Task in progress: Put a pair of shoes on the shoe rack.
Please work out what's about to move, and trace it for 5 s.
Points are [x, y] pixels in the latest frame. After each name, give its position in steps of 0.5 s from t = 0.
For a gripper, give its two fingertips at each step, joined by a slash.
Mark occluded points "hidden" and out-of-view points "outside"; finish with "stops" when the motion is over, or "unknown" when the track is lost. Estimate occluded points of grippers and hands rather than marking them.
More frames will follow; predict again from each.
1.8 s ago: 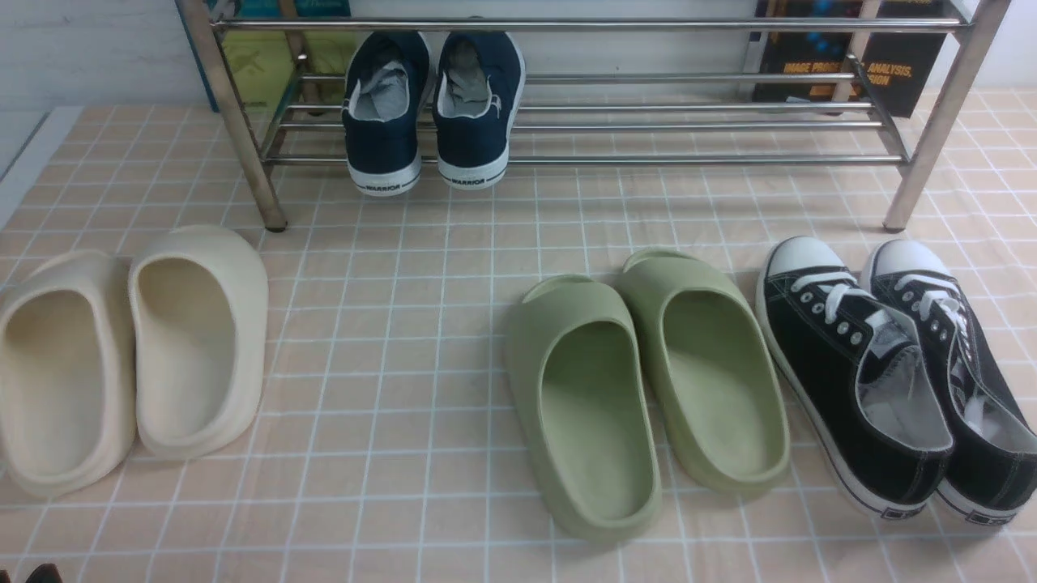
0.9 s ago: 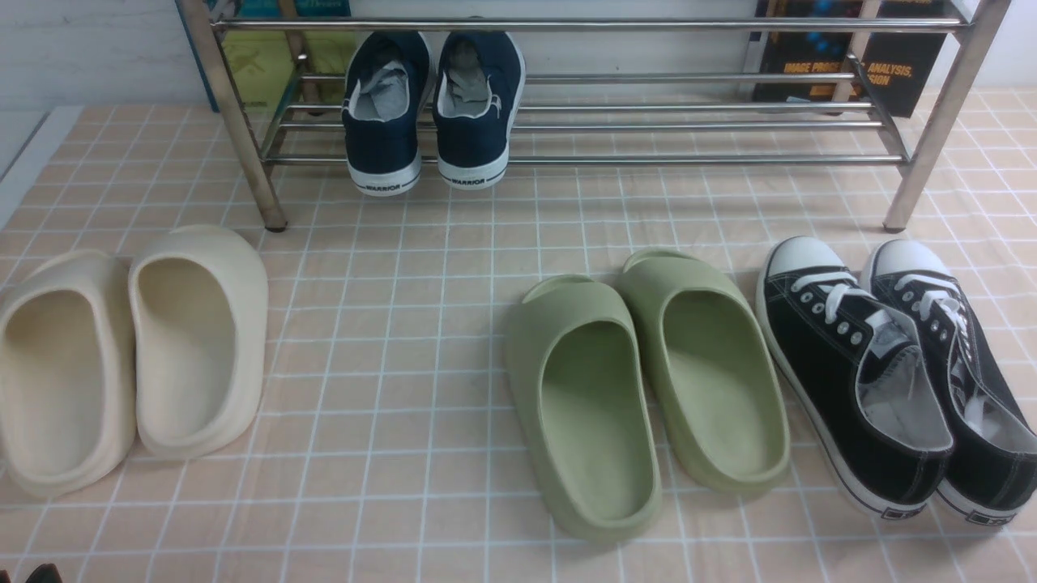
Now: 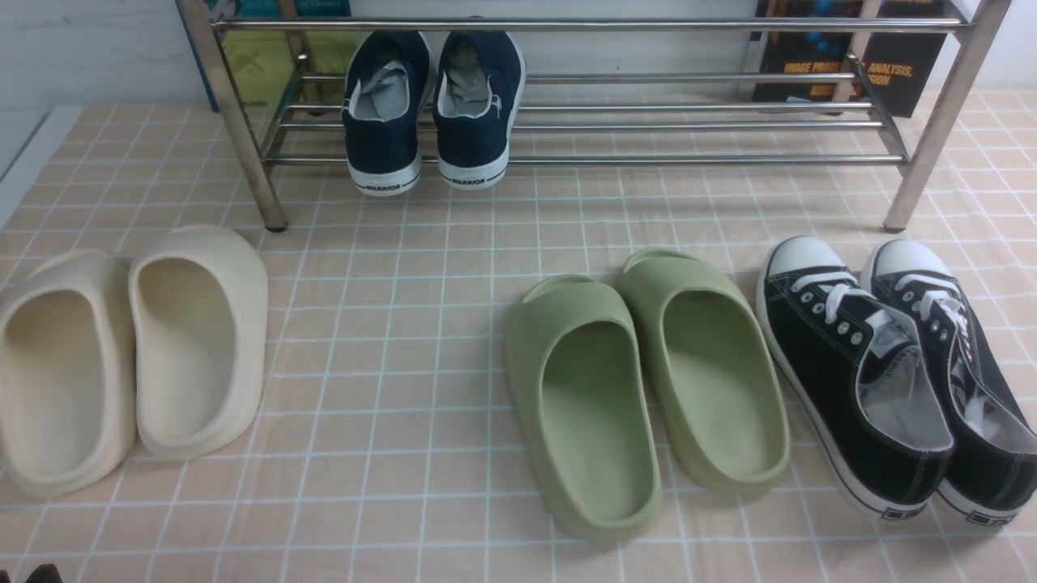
black canvas sneaker: [852, 376] [852, 376] [852, 376] [852, 376] [852, 376] [852, 376] [852, 376] [861, 374] [859, 352] [809, 249] [759, 146]
robot's right gripper: outside outside outside outside outside [963, 386]/[965, 385] [855, 454]/[908, 422] [868, 452]/[870, 451] [905, 395]/[907, 394] [865, 259]/[867, 258] [785, 168]/[787, 167]

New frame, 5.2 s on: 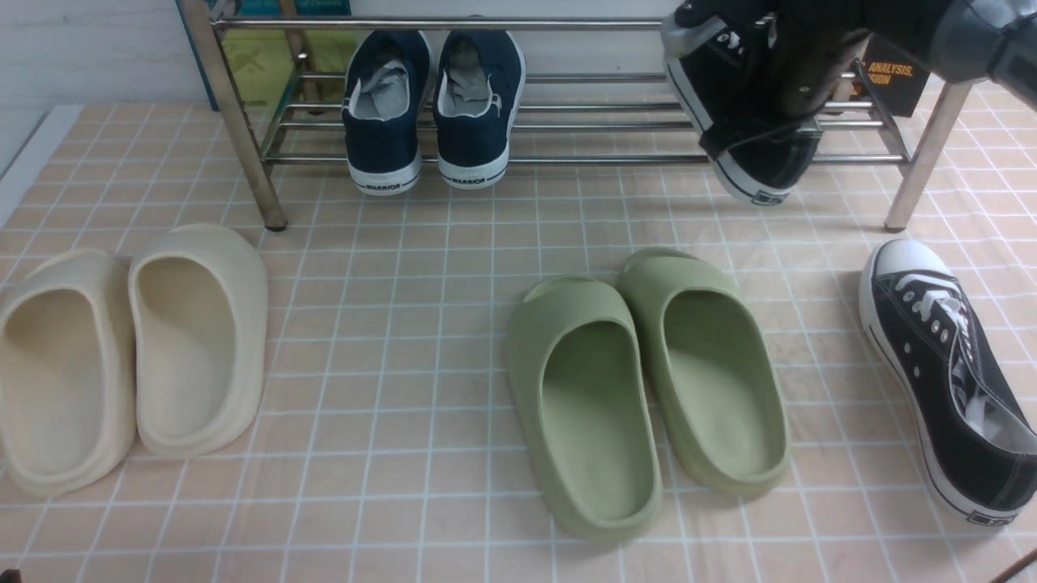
black canvas sneaker: [739, 105] [707, 105] [687, 105] [683, 103] [671, 101] stops
black canvas sneaker: [951, 379] [951, 379] [951, 379] [951, 379] [951, 379] [951, 379] [951, 379] [951, 379] [923, 301] [881, 177] [858, 177]
robot's right gripper: [753, 137]/[754, 136] [716, 117]/[744, 101] [791, 142]/[808, 133] [737, 207]/[738, 207] [696, 185]/[697, 185] [825, 188]/[826, 187] [967, 436]/[998, 431] [934, 464]/[979, 457] [914, 344]/[917, 343] [851, 269]/[854, 268] [760, 259]/[763, 258]

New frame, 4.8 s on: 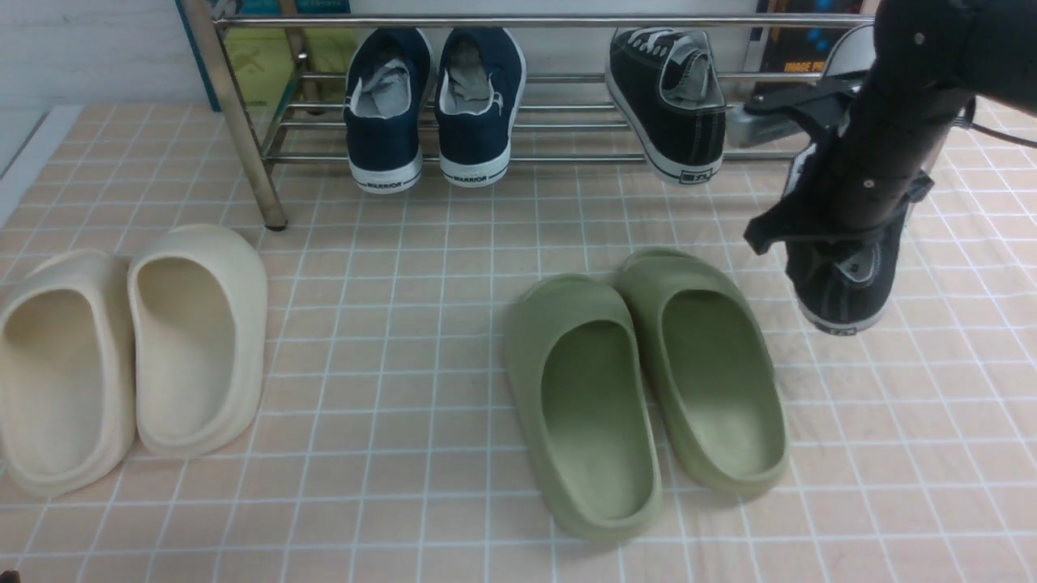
black canvas sneaker: [852, 183] [865, 167] [878, 151] [879, 139] [862, 134] [845, 128] [800, 111] [773, 97] stops
robot's right gripper: [802, 272]/[804, 271] [741, 238]/[744, 237] [786, 168]/[789, 167] [852, 185]/[856, 183] [901, 213]/[905, 211] [847, 223]/[850, 221] [788, 163]/[791, 161] [759, 134]/[762, 131] [770, 129]/[814, 102] [871, 107]/[880, 103] outside

